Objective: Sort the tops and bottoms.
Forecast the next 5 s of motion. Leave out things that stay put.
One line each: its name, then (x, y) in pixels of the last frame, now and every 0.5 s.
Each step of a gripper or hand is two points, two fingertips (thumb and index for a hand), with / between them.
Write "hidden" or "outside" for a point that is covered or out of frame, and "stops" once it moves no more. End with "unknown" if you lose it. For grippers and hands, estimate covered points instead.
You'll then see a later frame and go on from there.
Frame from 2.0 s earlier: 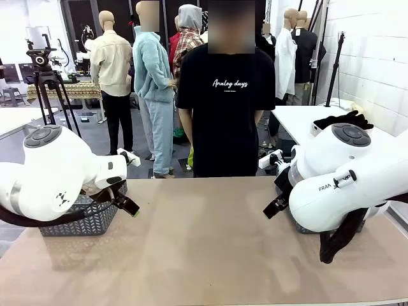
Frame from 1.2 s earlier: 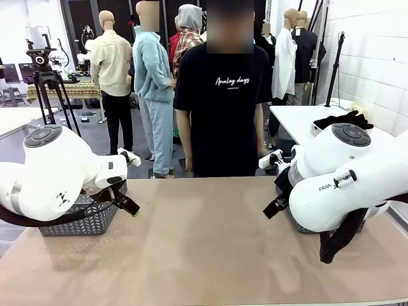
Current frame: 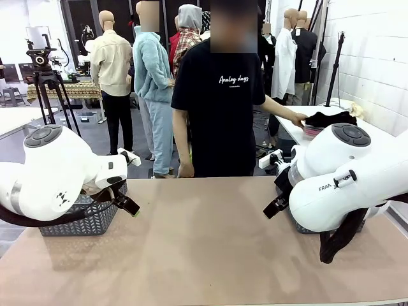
translucent white plastic basket: (329, 129) (278, 132) (225, 137) (195, 139) (198, 162) (204, 189) (193, 166) (178, 131) (213, 112) (270, 117) (315, 120)
grey garment: hidden hidden (223, 143) (191, 143) (198, 156) (205, 182) (205, 189) stops
red garment with yellow print: (328, 130) (278, 133) (224, 138) (194, 139) (198, 160) (204, 190) (203, 200) (201, 204) stops
black garment: (330, 120) (278, 122) (224, 125) (203, 131) (199, 167) (199, 201) (197, 210) stops
hand on the left: (191, 178)/(186, 185) (208, 149)/(208, 160) (196, 125)/(199, 139) (171, 112)/(173, 132) (206, 123)/(202, 133) (219, 149)/(214, 156) (193, 128)/(190, 133) (160, 95)/(158, 97) (176, 96)/(186, 115) (233, 105)/(241, 128) (223, 155)/(219, 165)
hand on the right: (308, 117)/(306, 127) (282, 113)/(283, 122) (246, 115)/(250, 126) (214, 129)/(216, 140) (225, 150)/(221, 164) (235, 185)/(237, 197) (230, 186)/(234, 196) (221, 179)/(225, 186) (257, 114)/(250, 136) (291, 103)/(287, 115) (302, 116)/(299, 127)
robot's left gripper: (136, 214)/(117, 201) (136, 213)/(117, 201) (136, 213)/(117, 201) (136, 213)/(117, 201) (135, 207)/(116, 195) (130, 168)/(108, 155) (104, 153)/(79, 139) (116, 158)/(96, 146) (93, 176)/(80, 161) (92, 180)/(80, 165) (92, 180)/(79, 164)
robot's right gripper: (287, 202)/(267, 216) (287, 202)/(267, 216) (287, 202)/(267, 216) (287, 202)/(267, 216) (288, 196)/(268, 210) (305, 174)/(283, 185) (319, 162)/(295, 173) (318, 170)/(295, 178) (321, 178)/(299, 185) stops

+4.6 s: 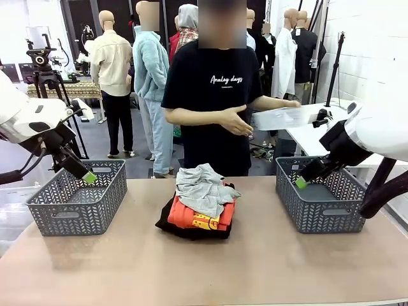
translucent white plastic basket: (282, 119) (324, 120) stops
hand on the left: (246, 106)/(252, 129) (217, 167)/(210, 174) (189, 173)/(184, 182) (189, 173)/(186, 182) (189, 175)/(185, 183) (186, 172)/(182, 180) (180, 173)/(177, 182) (176, 175)/(172, 183) (175, 177)/(171, 185) stops
hand on the right: (298, 104)/(295, 113) (303, 119)/(300, 130) (302, 124)/(294, 135) (264, 168)/(269, 173) (256, 167)/(258, 173) (253, 173)/(256, 180) (250, 174)/(252, 182) (246, 175)/(249, 182) (242, 176)/(245, 184) stops
robot's left gripper: (92, 180)/(79, 164) (92, 180)/(79, 164) (92, 180)/(79, 164) (92, 180)/(79, 164) (92, 179)/(79, 164) (92, 179)/(79, 164) (100, 177)/(87, 162) (142, 175)/(131, 158) (144, 180)/(132, 164) (189, 182)/(175, 168) (201, 172)/(183, 161)

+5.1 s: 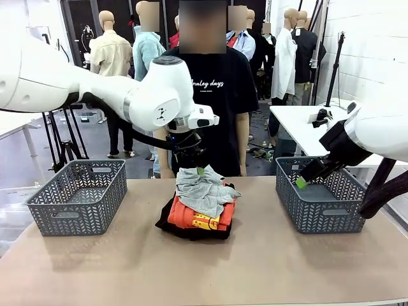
grey garment: (205, 190) (205, 191) (205, 192) (206, 194) (208, 194) (207, 190) (201, 177) (196, 163) (194, 159) stops
hand on the left: (174, 178)/(170, 186) (174, 178)/(170, 186) (175, 178)/(171, 186) (175, 178)/(171, 186) (175, 178)/(171, 186) (174, 178)/(171, 186) (173, 178)/(170, 186) (172, 178)/(169, 186) (172, 177)/(168, 186) (172, 177)/(168, 185) (160, 163)/(156, 171)
robot's left gripper: (201, 172)/(182, 161) (206, 179)/(186, 169) (208, 184)/(188, 176) (203, 188)/(189, 183) (198, 186)/(194, 185) (198, 185)/(196, 184) (198, 156)/(195, 155) (195, 136)/(192, 135) (195, 124)/(193, 123) stops

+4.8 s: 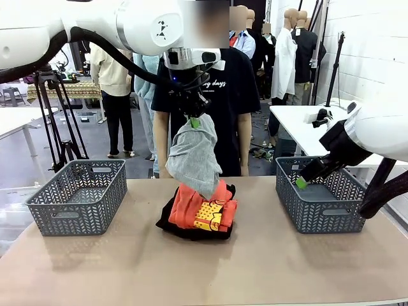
grey garment: (194, 157) (194, 157) (194, 157) (194, 157) (194, 157) (187, 149) (136, 140) (102, 133) (105, 137) (83, 149) (77, 170)
hand on the left: (172, 177)/(168, 185) (141, 142)/(137, 150) (108, 140)/(103, 151) (89, 141)/(84, 156) (93, 138)/(89, 152) (94, 138)/(90, 152) (94, 136)/(89, 150) (93, 135)/(89, 149) (92, 131)/(88, 145) (110, 131)/(105, 143) (157, 155)/(155, 163)
robot's left gripper: (195, 126)/(193, 125) (195, 126)/(193, 125) (195, 126)/(193, 125) (195, 126)/(193, 125) (195, 126)/(193, 125) (184, 118)/(182, 117) (130, 103)/(127, 102) (98, 101)/(95, 101) (103, 104)/(100, 103) (80, 116)/(77, 116) (75, 143)/(72, 143)

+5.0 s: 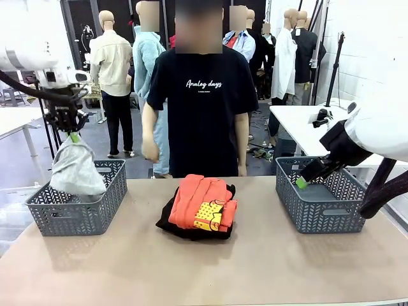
grey garment: (77, 170) (78, 193) (76, 197) stops
hand on the left: (157, 155)/(155, 163) (171, 178)/(168, 186) stops
robot's left gripper: (75, 143)/(72, 143) (77, 175)/(74, 175) (75, 183)/(71, 183) (80, 176)/(63, 175) (86, 169)/(60, 168) (86, 171)/(61, 170) (90, 166)/(66, 164) (84, 149)/(65, 144) (79, 160)/(59, 152) (81, 172)/(63, 163) (72, 193)/(55, 179)

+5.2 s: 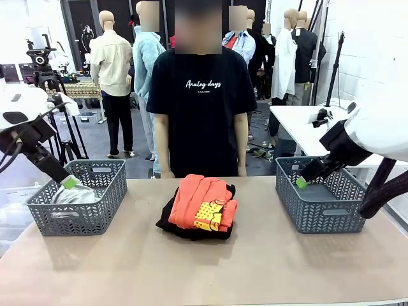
hand on the left: (174, 178)/(170, 186) (174, 178)/(171, 186) (175, 178)/(171, 186) (176, 177)/(172, 186) (180, 176)/(177, 184) (184, 174)/(180, 183) stops
hand on the right: (240, 177)/(242, 184) (240, 177)/(243, 184) (241, 177)/(243, 184) (242, 176)/(245, 184) (246, 175)/(248, 183) (249, 174)/(252, 182) stops
robot's left gripper: (72, 186)/(56, 169) (86, 182)/(71, 166) stops
robot's right gripper: (321, 177)/(299, 184) (321, 177)/(299, 184) (321, 177)/(299, 184) (298, 172)/(277, 178) (225, 175)/(205, 179) (214, 181)/(191, 187) (215, 189)/(192, 195) (216, 188)/(193, 193) (215, 193)/(189, 198) (214, 195)/(189, 199) (214, 196)/(191, 199)

